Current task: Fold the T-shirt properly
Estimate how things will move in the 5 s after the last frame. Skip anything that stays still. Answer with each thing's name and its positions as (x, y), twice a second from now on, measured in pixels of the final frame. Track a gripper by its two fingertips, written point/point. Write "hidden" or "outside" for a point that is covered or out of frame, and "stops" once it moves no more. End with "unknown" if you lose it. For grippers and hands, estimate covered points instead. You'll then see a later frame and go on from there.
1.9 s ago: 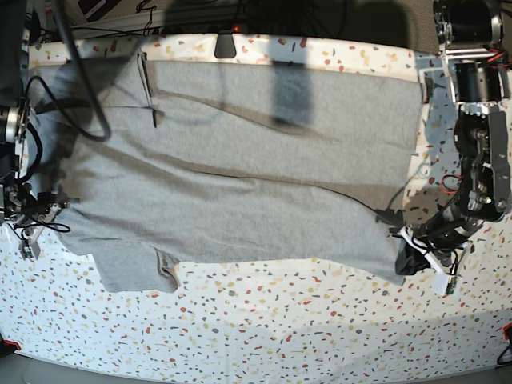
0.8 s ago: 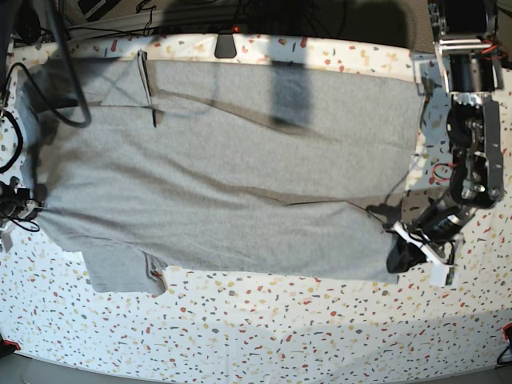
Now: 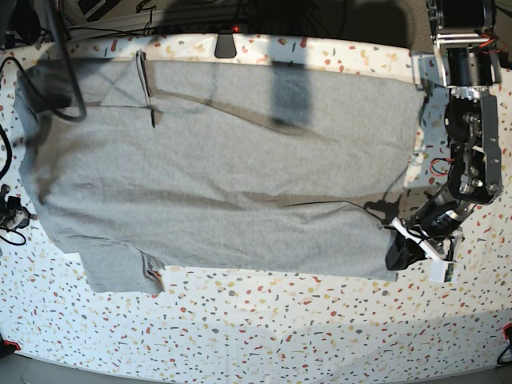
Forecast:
grey T-shirt: (216, 169) (208, 161) (200, 154) (192, 146) (193, 146) (194, 146) (195, 146) (195, 146) (191, 146) (186, 146) (181, 148)
robot's left gripper: (389, 263)/(388, 263) (387, 238)/(386, 238) (404, 177)/(403, 177) (407, 143)/(406, 143) (417, 142)/(402, 136) (417, 149)/(400, 146) (410, 160)/(393, 158) stops
robot's right gripper: (31, 231)/(30, 231) (35, 229)/(34, 228) (36, 225)/(36, 225) (38, 225)/(37, 225) (49, 229)/(35, 225) (103, 240)/(85, 243) (60, 231)/(41, 233) (60, 210)/(42, 212) (51, 205)/(33, 208) (57, 193)/(47, 194) (58, 204)/(57, 204)

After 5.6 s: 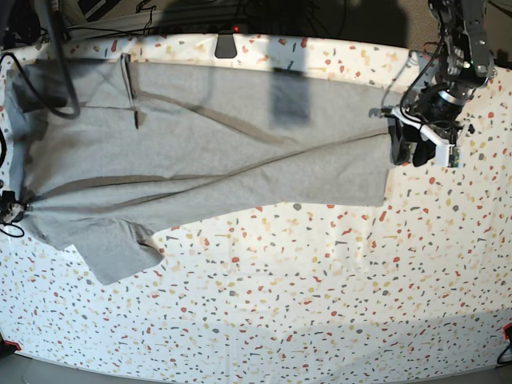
grey T-shirt: (176, 149) (179, 146) (182, 143) (181, 139) (177, 131) (176, 130) (176, 130) (188, 131) (218, 133) (244, 134) (254, 134)
robot's left gripper: (410, 162)/(394, 159) (409, 164)/(392, 162) (409, 164)/(392, 162) (409, 164)/(392, 162) (409, 164)/(392, 162) (399, 167)/(383, 162) (346, 157)/(332, 150) (346, 160)/(333, 155) (405, 157)/(393, 153) (426, 148)/(414, 144) (437, 142)/(425, 139)
robot's right gripper: (28, 224)/(27, 224) (27, 219)/(26, 219) (21, 183)/(20, 183) (13, 144)/(13, 144) outside (9, 109)/outside (13, 146)/outside (15, 156)/(0, 151) (79, 198)/(61, 199) (110, 231)/(92, 233) (147, 237)/(129, 240)

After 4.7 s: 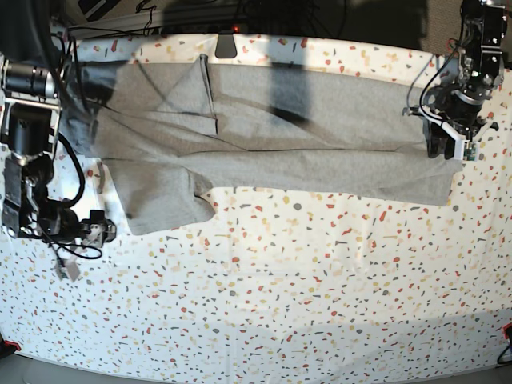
robot's left gripper: (437, 142)/(425, 139) (437, 142)/(425, 139) (437, 142)/(425, 139) (437, 142)/(425, 139) (438, 142)/(425, 139) (438, 142)/(425, 140) (438, 142)/(425, 139) (446, 151)/(431, 148) (464, 157)/(450, 157) (443, 150)/(431, 150) (434, 145)/(432, 145)
robot's right gripper: (117, 243)/(99, 244) (154, 232)/(136, 236) (144, 225)/(143, 225) (157, 256)/(156, 257) (202, 181)/(201, 182) (234, 117)/(234, 118) (245, 96)/(233, 115) (235, 118)/(222, 137) (190, 149)/(174, 165) stops

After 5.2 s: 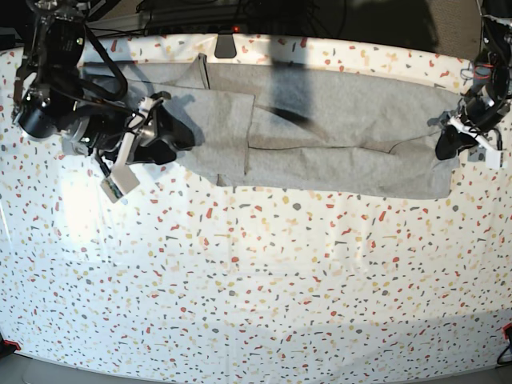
grey T-shirt: (258, 126) (317, 122) (310, 122) (283, 124) (276, 124) stops
robot's left gripper: (437, 146)/(435, 146) (498, 149)/(496, 149) (447, 146)/(445, 146) (344, 130)/(342, 130) (314, 135)/(311, 135) (302, 149)/(284, 143) (350, 130)/(329, 119) (336, 92)/(316, 80) (294, 97)/(276, 83) (393, 132)/(372, 123) (398, 135)/(376, 127)
robot's right gripper: (194, 150)/(178, 166) (236, 154)/(220, 168) (251, 153)/(234, 168) (251, 154)/(233, 169) (250, 153)/(233, 169) (250, 151)/(232, 167) (248, 151)/(230, 167) (248, 151)/(230, 167) (234, 147)/(217, 163) (134, 165)/(116, 176) (115, 153)/(101, 157)

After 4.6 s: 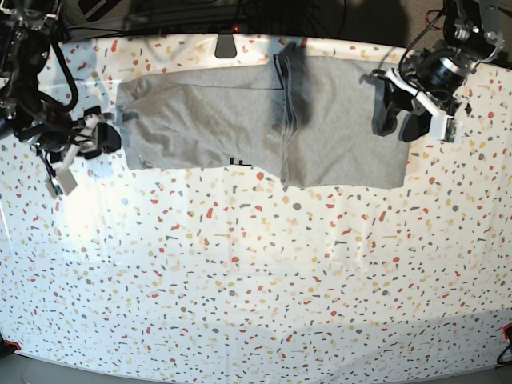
grey T-shirt: (274, 122) (274, 122) (276, 121) (274, 123) (283, 123) (296, 123) (312, 122) (321, 123) (316, 126) (313, 128) (318, 128)
robot's left gripper: (399, 135)/(377, 128) (398, 135)/(376, 127) (401, 134)/(379, 126) (401, 134)/(379, 126) (411, 135)/(388, 128) (407, 113)/(387, 108) (402, 110)/(383, 103) (400, 112)/(380, 105) (359, 113)/(339, 103) (374, 119)/(355, 110) (432, 116)/(412, 110)
robot's right gripper: (122, 157)/(106, 166) (123, 150)/(109, 154) (152, 137)/(141, 142) (142, 155)/(142, 155) (120, 167)/(119, 167) (192, 170)/(191, 171) (341, 146)/(340, 147) (402, 143)/(401, 145) (402, 149)/(401, 150) (400, 145)/(399, 147) (424, 138)/(423, 139)

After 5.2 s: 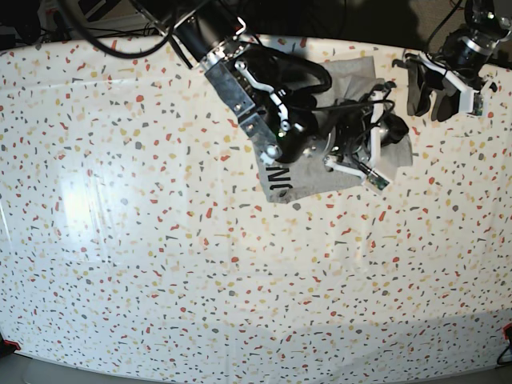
grey T-shirt: (322, 128) (322, 128) (322, 128) (320, 129) (317, 139) (320, 152) (327, 153) (328, 154) (327, 152) (320, 150) (312, 148)
robot's left gripper: (433, 116)/(413, 109) (433, 113)/(413, 106) (404, 125)/(400, 123) (350, 89)/(350, 89) (352, 112)/(352, 112) (365, 173)/(365, 173) (400, 198)/(400, 198) (376, 103)/(376, 103) (351, 91)/(350, 91) (365, 125)/(365, 125) (390, 113)/(390, 112)
robot's right gripper: (429, 133)/(428, 135) (461, 143)/(451, 163) (361, 229)/(360, 230) (297, 186)/(297, 187) (285, 153)/(284, 153) (309, 124)/(308, 125) (306, 145)/(305, 146) (249, 173)/(248, 173) (288, 155)/(287, 156) (289, 111)/(289, 112) (238, 148)/(237, 149)

